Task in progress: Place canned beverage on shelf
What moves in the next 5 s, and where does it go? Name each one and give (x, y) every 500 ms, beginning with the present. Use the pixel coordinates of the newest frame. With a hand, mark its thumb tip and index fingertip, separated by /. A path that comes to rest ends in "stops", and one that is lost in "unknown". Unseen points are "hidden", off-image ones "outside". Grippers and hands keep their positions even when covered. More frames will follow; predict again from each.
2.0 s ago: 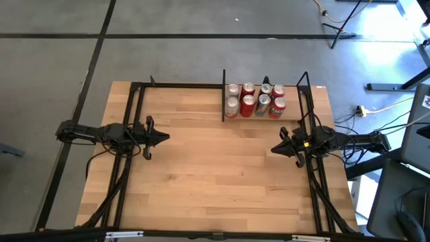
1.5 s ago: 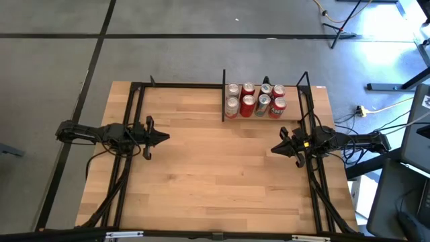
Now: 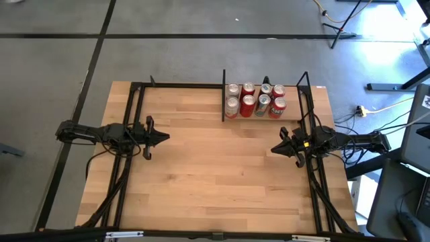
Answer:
hand on the left: outside outside outside outside outside (3, 11)/(11, 13) (18, 63)/(29, 65) (11, 190)/(28, 195) outside outside outside

